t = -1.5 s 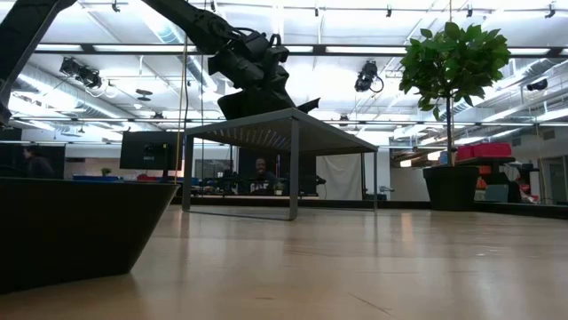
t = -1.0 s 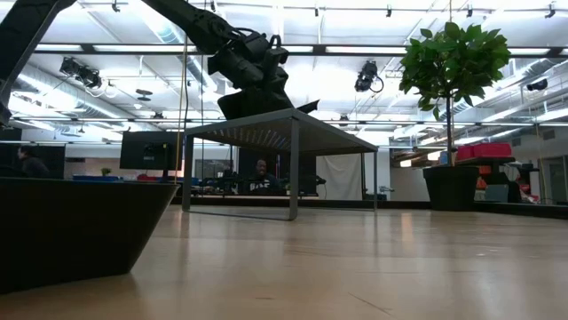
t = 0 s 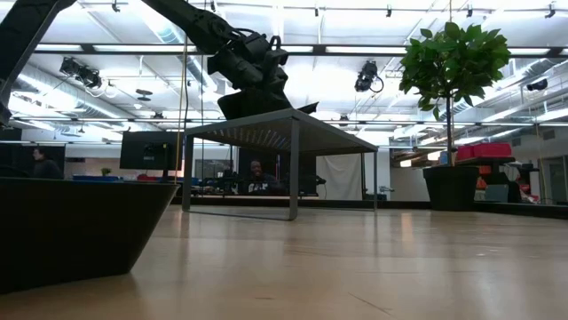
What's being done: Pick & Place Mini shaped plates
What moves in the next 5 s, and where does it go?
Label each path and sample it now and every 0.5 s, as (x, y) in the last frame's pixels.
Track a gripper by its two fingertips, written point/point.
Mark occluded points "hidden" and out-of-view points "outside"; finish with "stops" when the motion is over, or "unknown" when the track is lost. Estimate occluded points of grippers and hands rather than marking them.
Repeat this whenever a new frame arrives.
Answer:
robot's left gripper: (293, 115)/(293, 114) (295, 114)/(296, 113) (294, 117)/(297, 110) (286, 101)/(289, 93) (268, 71)/(269, 64) (250, 74)/(251, 68) (247, 69)/(247, 61) (243, 45)/(242, 36) (197, 66)/(194, 57) (146, 131)/(143, 124) (131, 165)/(123, 152)

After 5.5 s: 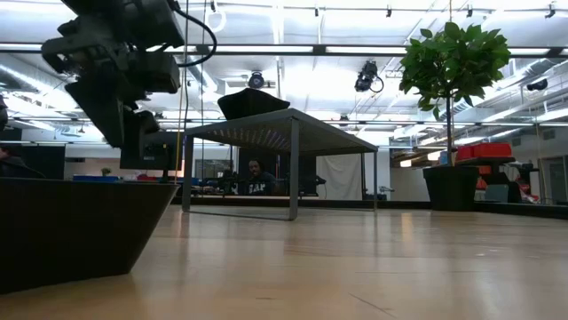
small black oval plate: hidden hidden hidden hidden hidden hidden (108, 182) (141, 128) (225, 59) (273, 30) (292, 41)
robot's left gripper: (134, 161)/(118, 145) (122, 186)/(107, 175) (119, 209)/(100, 202) (111, 215)/(98, 211) (103, 213)/(99, 212) (101, 212)/(99, 211) (118, 182)/(117, 182) (136, 139)/(136, 139) (222, 54)/(222, 53) (267, 36)/(267, 35) (279, 45)/(279, 45)

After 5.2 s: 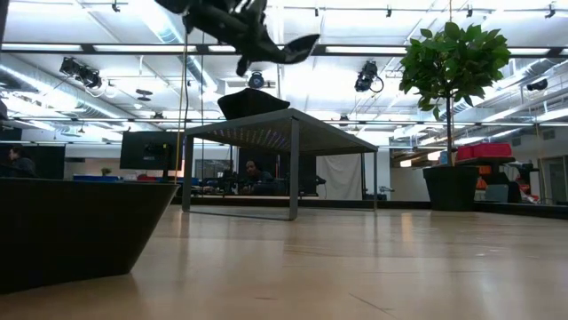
small black oval plate: (298, 49) (317, 63) (326, 97) (329, 119) (327, 129) hidden hidden hidden hidden hidden hidden
robot's left gripper: (285, 58)/(286, 57) (307, 69)/(308, 68) (315, 104)/(315, 103) (314, 126)/(315, 124) (314, 128)/(315, 126) (314, 130)/(316, 128) (314, 132)/(318, 124) (312, 113)/(317, 104) (287, 103)/(292, 93) (265, 85)/(268, 74) (227, 85)/(229, 72)

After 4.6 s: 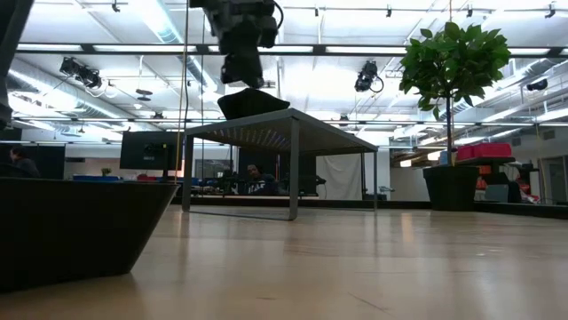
robot's left gripper: (256, 87)/(258, 75) (218, 88)/(218, 74) (148, 126)/(129, 115) (66, 156)/(32, 145) (24, 182)/outside (7, 199)/outside (21, 206)/outside (1, 205)/outside outside outside outside

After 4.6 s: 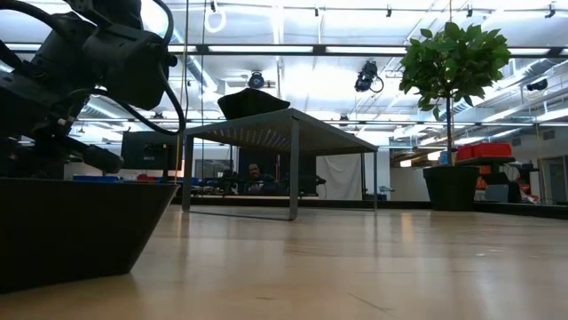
small black shallow plate: hidden hidden (12, 131) (97, 93) (204, 55) (270, 46) (285, 85) (291, 105) (292, 108) hidden hidden
robot's left gripper: outside outside outside (126, 92)/(125, 92) (218, 56)/(218, 56) (268, 48)/(268, 48) (284, 91)/(284, 91) (288, 108)/(287, 108) (287, 111)/(287, 111) (288, 113)/(285, 111) (274, 81)/(270, 80)

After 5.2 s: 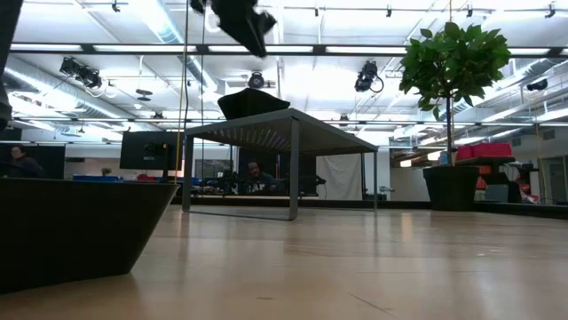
black deep-sided plate: (69, 231) (69, 231) (69, 231) (69, 231) (69, 231) (69, 231) (69, 231) (69, 231) (63, 229) (62, 230) (54, 232)
robot's left gripper: (263, 56)/(258, 55) (201, 23)/(193, 18) (163, 34)/(144, 18) (113, 52)/(58, 5) (65, 73)/(37, 25) (48, 125)/(44, 86) (13, 199)/outside (44, 202)/(40, 196) (32, 224)/(26, 227) (25, 224)/(21, 224) (25, 212)/(24, 211)

